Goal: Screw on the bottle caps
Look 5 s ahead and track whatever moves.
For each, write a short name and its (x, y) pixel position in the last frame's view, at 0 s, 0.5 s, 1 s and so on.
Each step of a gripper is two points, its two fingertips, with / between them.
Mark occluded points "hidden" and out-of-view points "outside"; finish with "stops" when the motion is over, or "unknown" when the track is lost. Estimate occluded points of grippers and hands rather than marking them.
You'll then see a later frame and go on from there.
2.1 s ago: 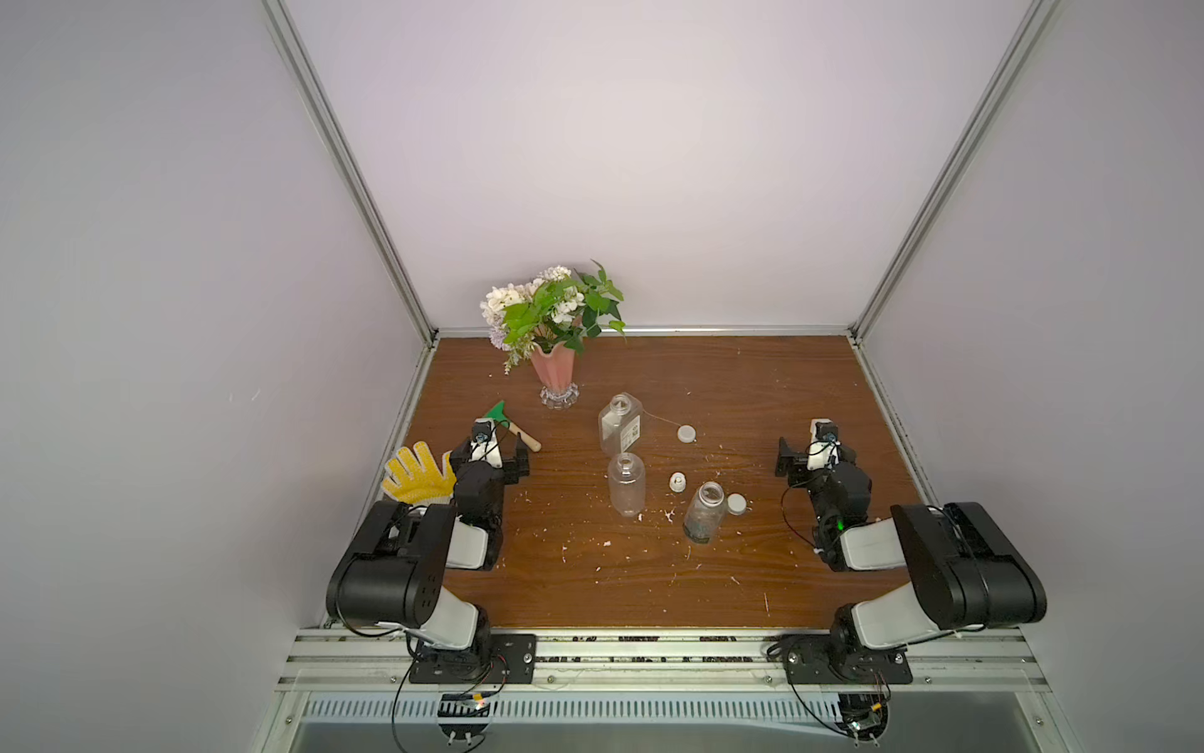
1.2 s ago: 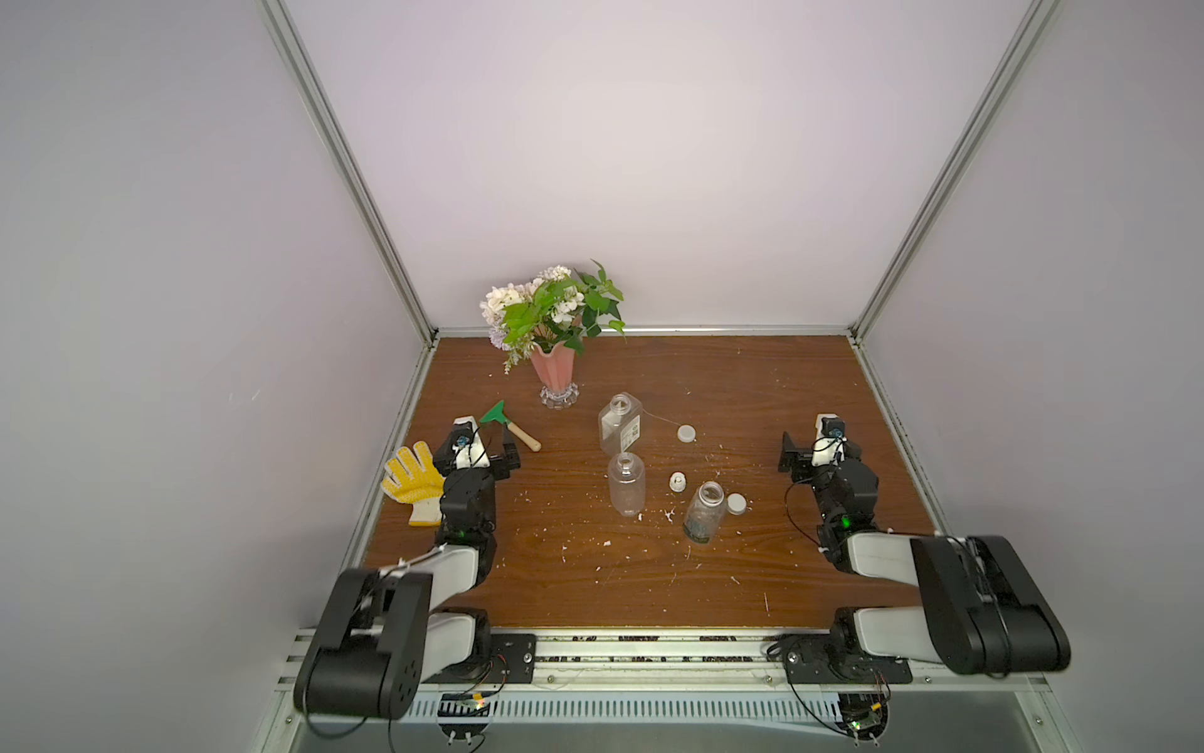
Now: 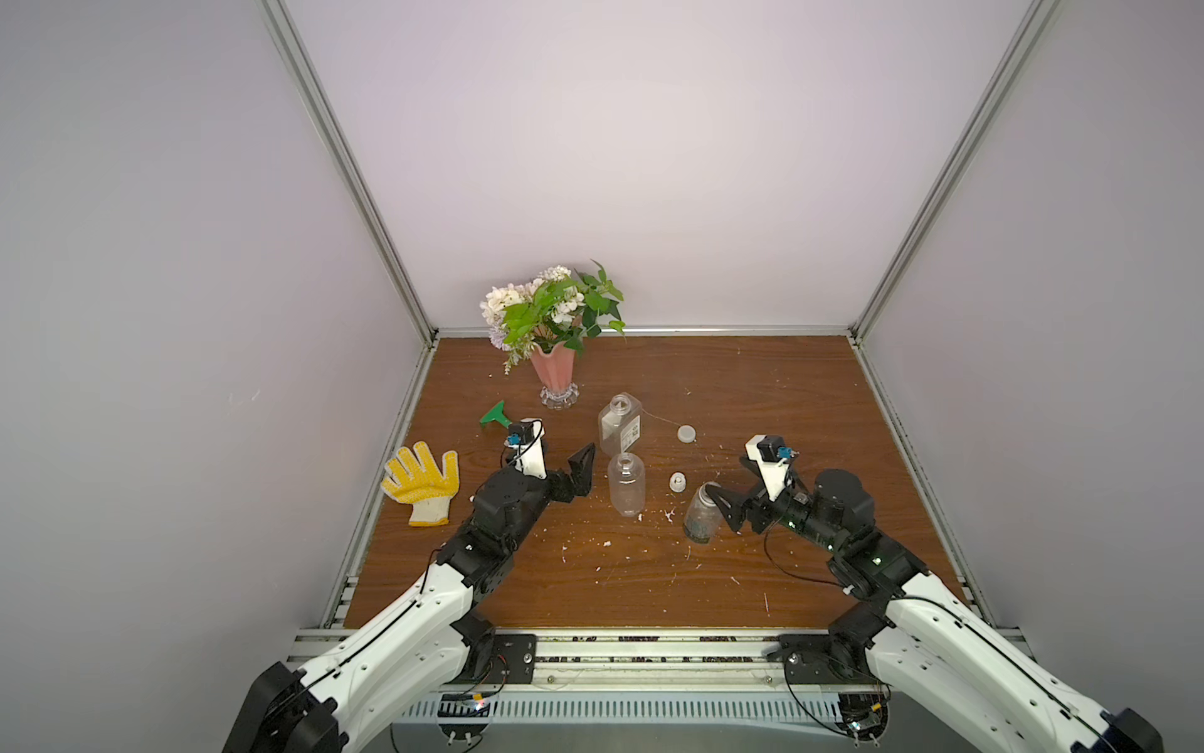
clear plastic bottle: (704, 512) (705, 509) (702, 506) (693, 504) (685, 504) (680, 508) (681, 503) (670, 496) (659, 489) stops
robot's left gripper: (548, 442)/(592, 446) (545, 439)/(589, 444) (558, 436)/(601, 448) (644, 469)/(669, 519) (668, 488)/(682, 545) (677, 496)/(686, 538) (677, 494)/(686, 530) (651, 476)/(666, 507) stops
robot's right gripper: (705, 490)/(736, 460) (691, 518)/(718, 490) (694, 509)/(715, 488) (686, 488)/(702, 458) (681, 514)/(687, 478) (677, 523)/(681, 486) (682, 519)/(693, 467) (717, 498)/(748, 475) (736, 503)/(765, 499) (725, 506)/(749, 502) (721, 504)/(742, 499)

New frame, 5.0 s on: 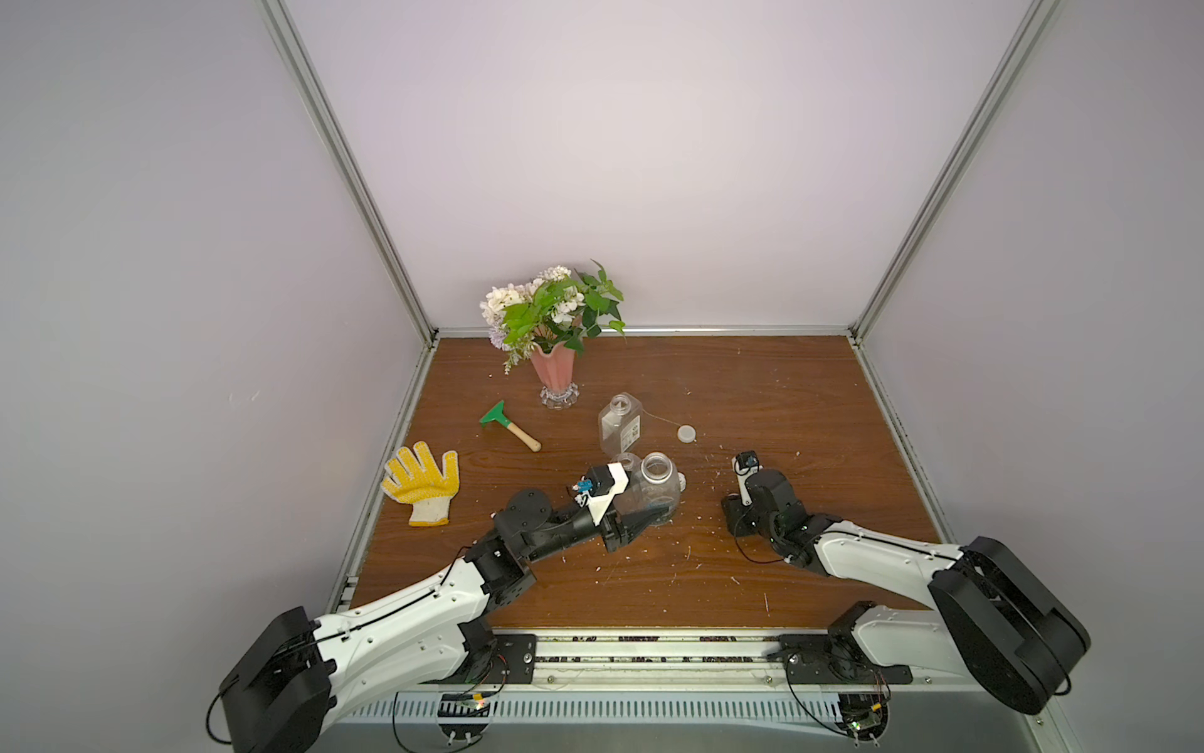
clear plastic bottle: (655, 486) (655, 486) (663, 488) (671, 491) stops
white bottle cap: (736, 505) hidden hidden (711, 427) (694, 447) (685, 462) (685, 465) stops
robot's left gripper: (650, 476)/(665, 505) (650, 476)/(665, 505) (654, 478)/(668, 507) (665, 486)/(678, 512) stops
robot's right gripper: (721, 504)/(742, 499) (722, 505)/(741, 501) (724, 457)/(742, 452) (713, 414)/(729, 402) (679, 456)/(693, 440) (677, 466)/(692, 450) (675, 473)/(688, 456) (672, 478)/(685, 461) stops

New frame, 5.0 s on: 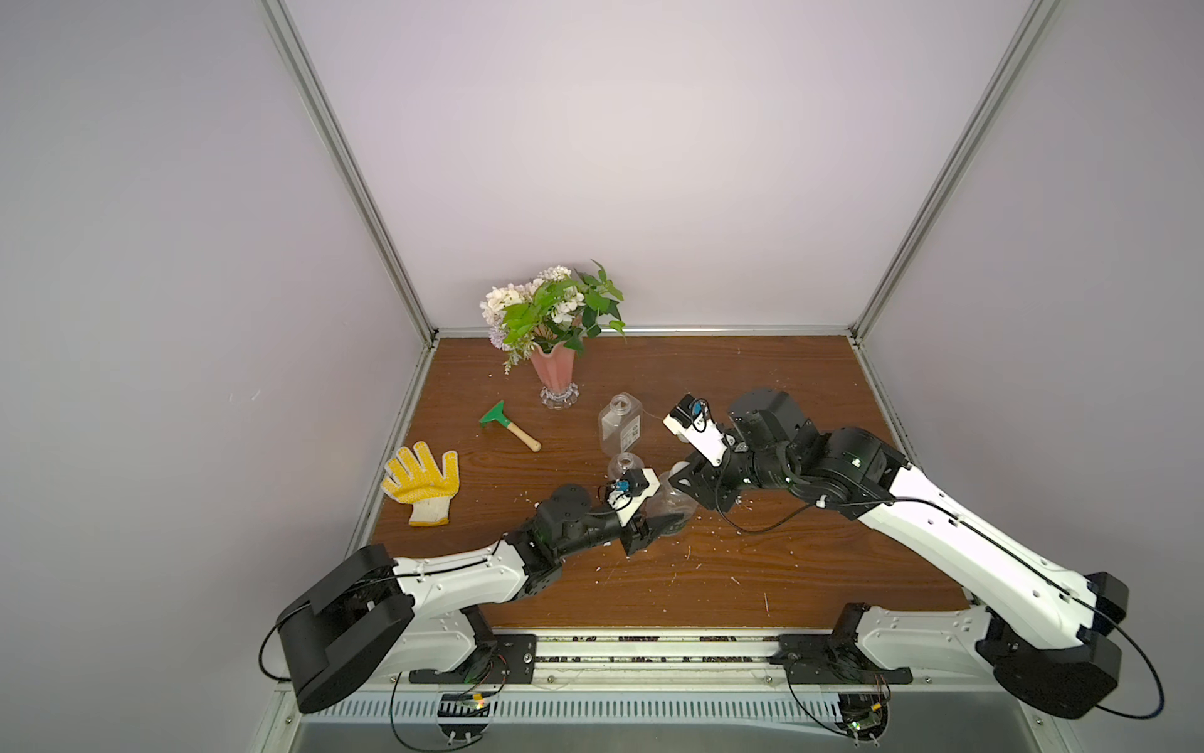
robot's right gripper: (669, 483)/(683, 464) (663, 492)/(688, 457) (688, 472)/(715, 424) (688, 500)/(696, 436) (668, 502)/(666, 448) (665, 498)/(661, 453) (665, 495)/(662, 456) stops

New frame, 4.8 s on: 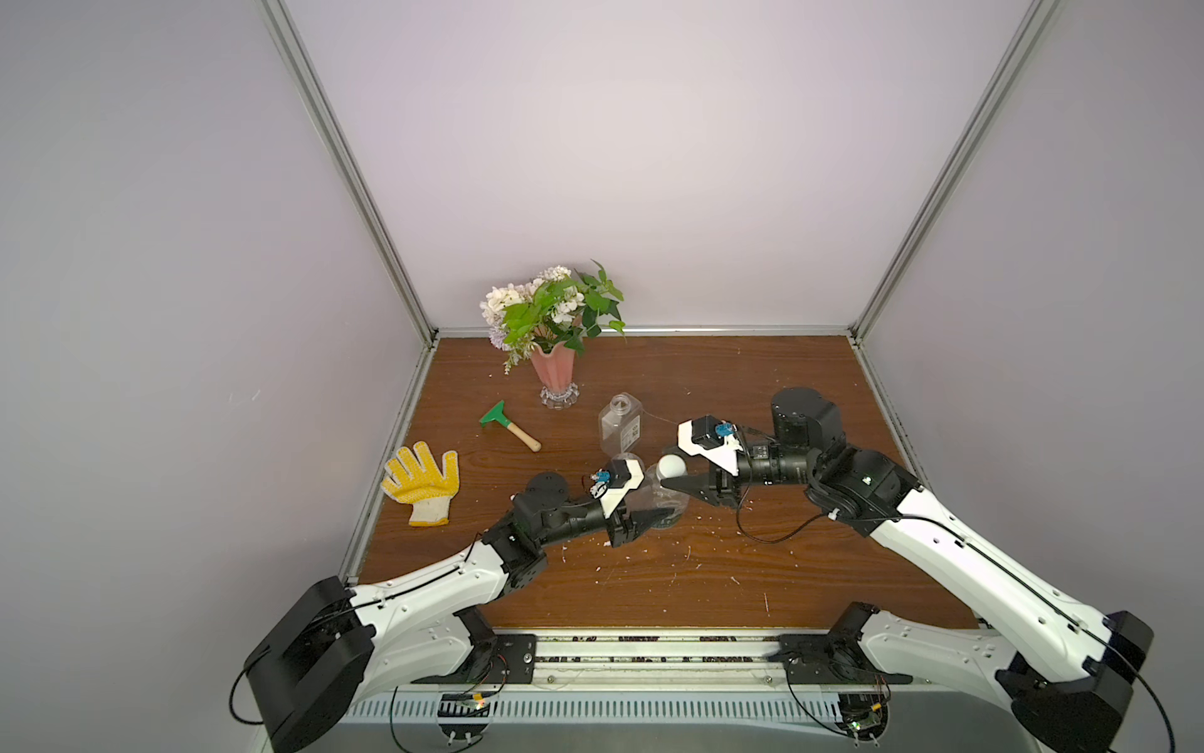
robot's right gripper: (661, 485)/(662, 455) (661, 495)/(663, 454) (680, 503)/(679, 443) (665, 492)/(662, 446) (664, 489)/(661, 452) (664, 488)/(661, 457) (665, 489)/(663, 460) (666, 492)/(664, 450) (669, 466)/(673, 427) (672, 460)/(678, 425) (679, 464)/(685, 428)

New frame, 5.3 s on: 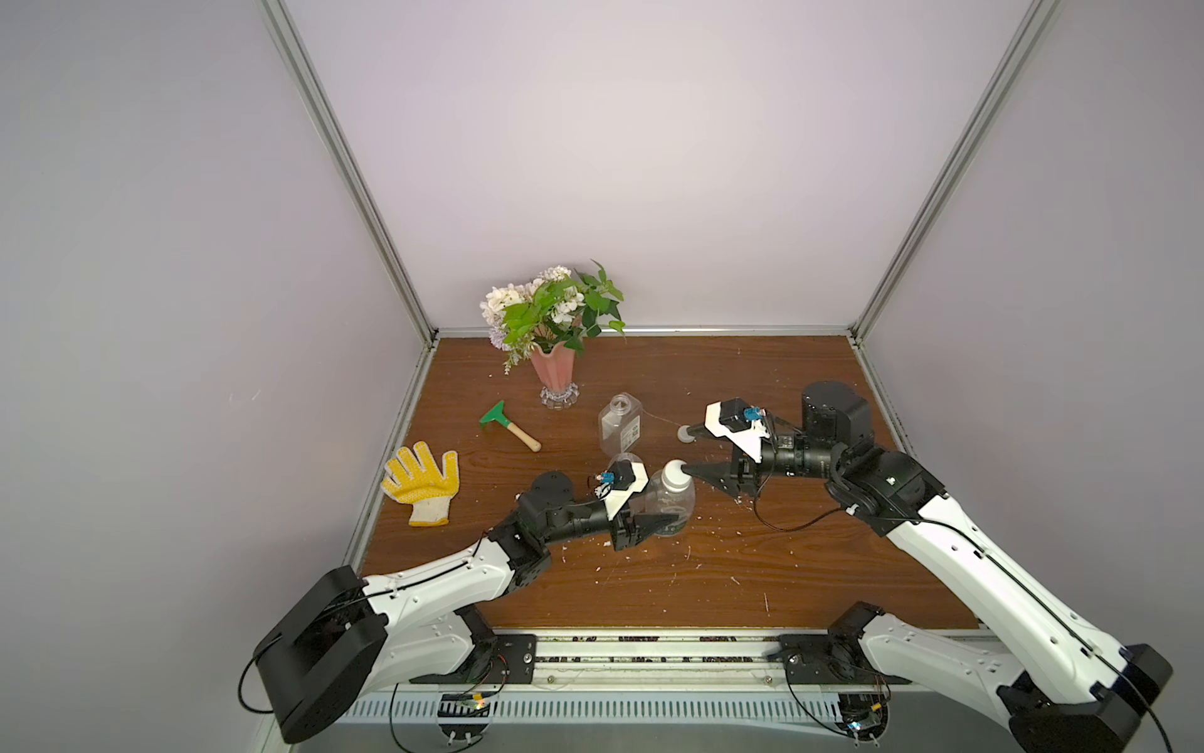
clear plastic bottle: (670, 497) (670, 496) (670, 494) (670, 493) (670, 493) (668, 492) (665, 490) (662, 485) stops
white bottle cap: (677, 473) (677, 471) (676, 469) (675, 467) (675, 467) (675, 466) (673, 463) (671, 457) stops
robot's left gripper: (665, 485)/(675, 513) (665, 482)/(675, 511) (665, 482)/(675, 510) (665, 481)/(675, 510) (665, 482)/(675, 511) (664, 480)/(675, 509) (658, 476)/(671, 503) (654, 471)/(669, 497) (651, 467)/(667, 491) (651, 460)/(668, 484) (658, 469)/(672, 495)
robot's right gripper: (682, 470)/(687, 433) (684, 475)/(687, 437) (673, 481)/(672, 443) (668, 484)/(667, 450) (667, 481)/(666, 455) (667, 481)/(666, 455) (664, 474)/(667, 451) (660, 467)/(666, 445) (657, 461)/(665, 439) (661, 459)/(674, 421) (671, 457)/(678, 415)

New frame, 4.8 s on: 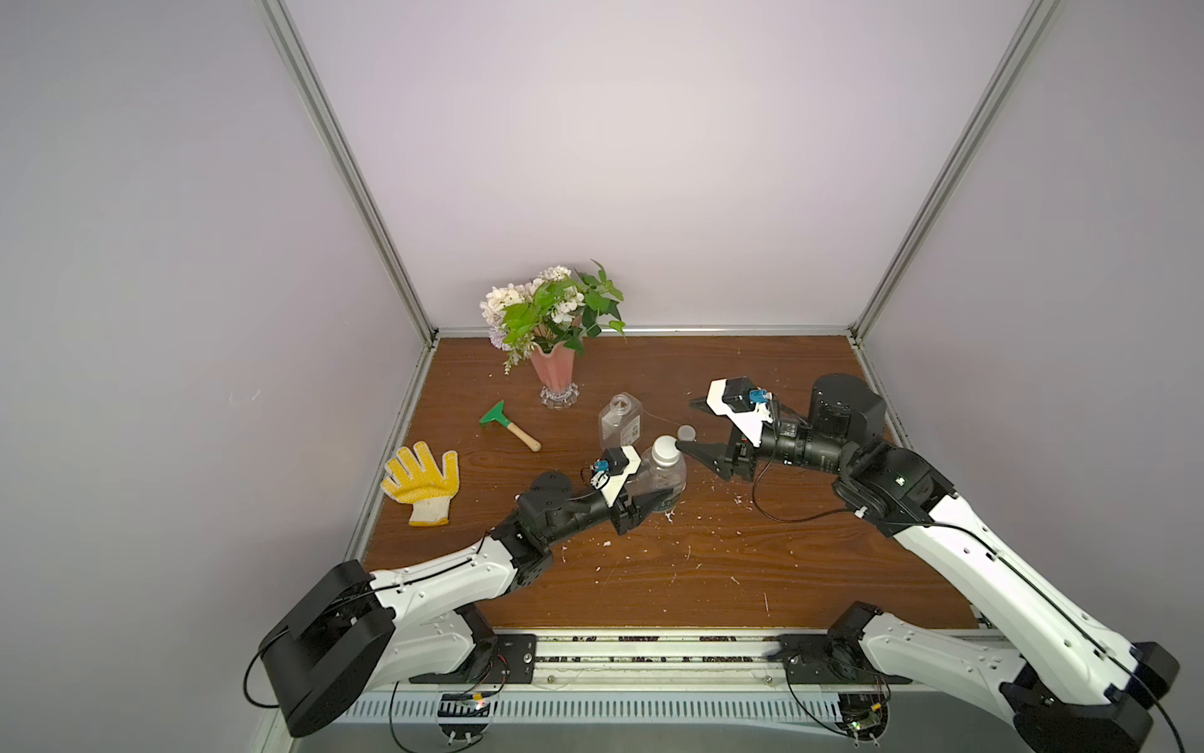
robot's right gripper: (675, 446)/(686, 406) (670, 479)/(671, 429) (665, 478)/(663, 443) (664, 480)/(663, 450) (665, 488)/(664, 446) (667, 484)/(666, 447) (666, 477)/(666, 451) (664, 470)/(665, 446) (662, 458)/(670, 437) (657, 449)/(669, 428) (658, 470)/(681, 422)

